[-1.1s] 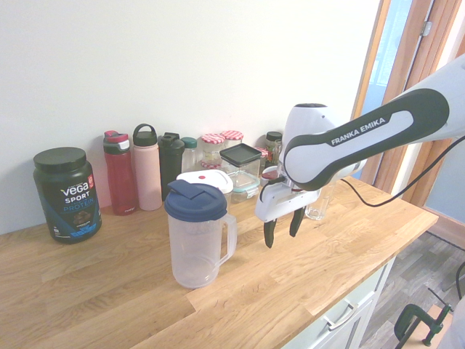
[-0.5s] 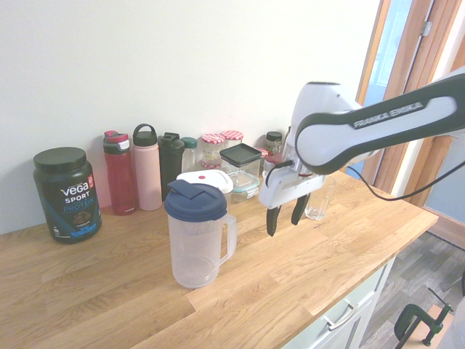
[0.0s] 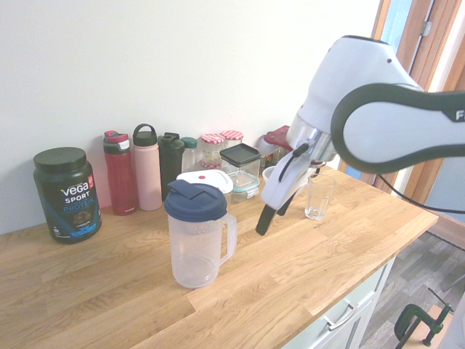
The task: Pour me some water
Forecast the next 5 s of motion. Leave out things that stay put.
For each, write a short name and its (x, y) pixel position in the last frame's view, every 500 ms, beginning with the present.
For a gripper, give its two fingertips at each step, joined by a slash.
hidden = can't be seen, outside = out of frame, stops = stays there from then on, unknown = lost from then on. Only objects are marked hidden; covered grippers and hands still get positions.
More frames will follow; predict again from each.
clear pitcher with blue lid: (198, 234) (198, 234) (198, 234) (198, 234) (201, 234) (226, 220) (282, 208) (331, 205) (354, 198) (363, 186) (367, 173)
robot gripper: (260, 233)/(280, 214) (226, 243)/(249, 224) (213, 246)/(234, 229) (221, 240)/(231, 232) (223, 237)/(229, 232) (251, 221)/(256, 216) (311, 202)/(312, 198) (360, 196)/(357, 193) (381, 190)/(378, 187) (387, 178)/(384, 174) (389, 160)/(385, 157)

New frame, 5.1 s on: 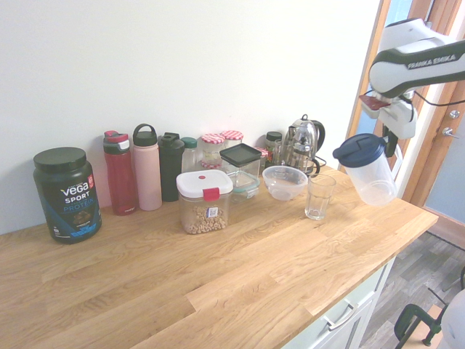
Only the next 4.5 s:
clear pitcher with blue lid: (368, 169) (371, 167) (370, 168) (375, 164) (371, 162) (342, 174) (292, 199) (243, 224) (220, 230) (219, 229)
robot gripper: (389, 156)/(386, 153) (390, 152)/(386, 149) (388, 153)/(384, 150) (396, 149)/(392, 146) (397, 149)/(393, 146) (372, 165)/(369, 162) (319, 197)/(320, 192) (267, 229)/(271, 223) (243, 237)/(248, 231) (244, 237)/(252, 229)

